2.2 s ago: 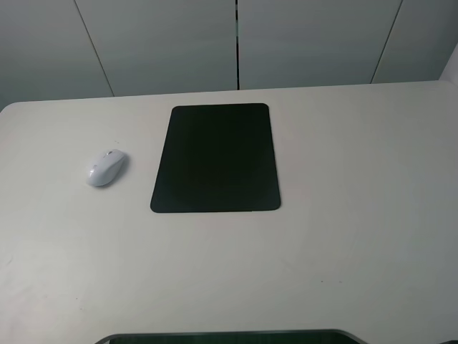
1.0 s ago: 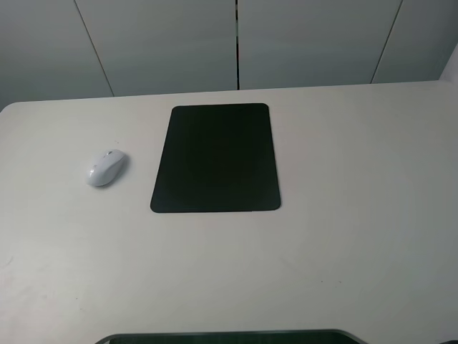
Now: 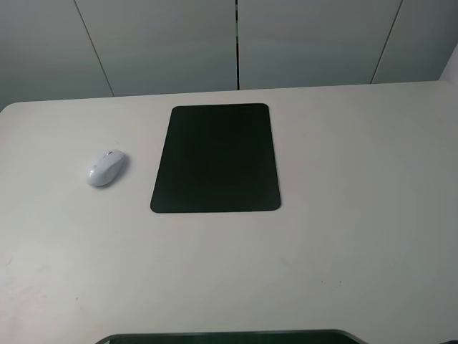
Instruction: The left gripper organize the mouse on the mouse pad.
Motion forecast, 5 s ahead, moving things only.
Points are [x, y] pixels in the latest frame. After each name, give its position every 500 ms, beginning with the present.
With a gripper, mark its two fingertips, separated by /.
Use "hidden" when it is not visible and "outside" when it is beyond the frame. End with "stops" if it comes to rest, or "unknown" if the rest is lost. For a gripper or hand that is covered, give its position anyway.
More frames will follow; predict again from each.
left gripper: outside outside outside outside [28, 136]/[4, 130] [53, 142]/[21, 136] [77, 148]/[38, 142] [94, 157]/[56, 151] [106, 163]/[70, 157] [111, 163]/[77, 155] [117, 169]/[83, 159]

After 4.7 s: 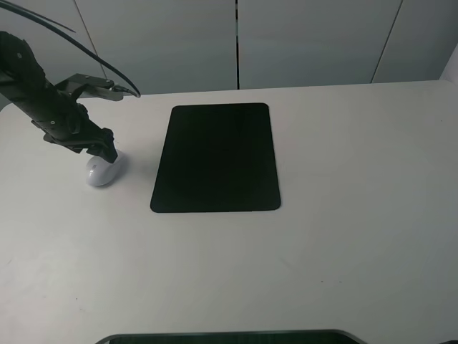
white computer mouse: [106, 168] [106, 168] [106, 168] [106, 168] [106, 168] [106, 168] [106, 168] [103, 170] [104, 168] [122, 148] [159, 122]
left gripper: [113, 163]/[79, 153] [119, 171]/[85, 161] [120, 172]/[87, 163] [121, 172]/[87, 164] [120, 171]/[87, 163] [121, 173]/[89, 165] [119, 174]/[92, 165] [116, 175]/[92, 166] [117, 173]/[93, 164] [136, 154]/[111, 145] [173, 128]/[148, 119]

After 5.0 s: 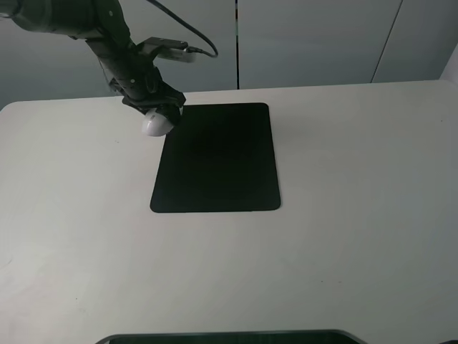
white computer mouse: [162, 120] [188, 125] [205, 138] [205, 140] [205, 138] [210, 143] stops
left gripper: [176, 125]/[151, 117] [202, 131]/[177, 122] [218, 145]/[194, 135] [220, 144]/[193, 136] [220, 142]/[192, 136] [226, 145]/[195, 140] [227, 148]/[190, 140] [221, 146]/[184, 137] [208, 119]/[172, 106] [191, 45]/[148, 34] [127, 5]/[85, 2]

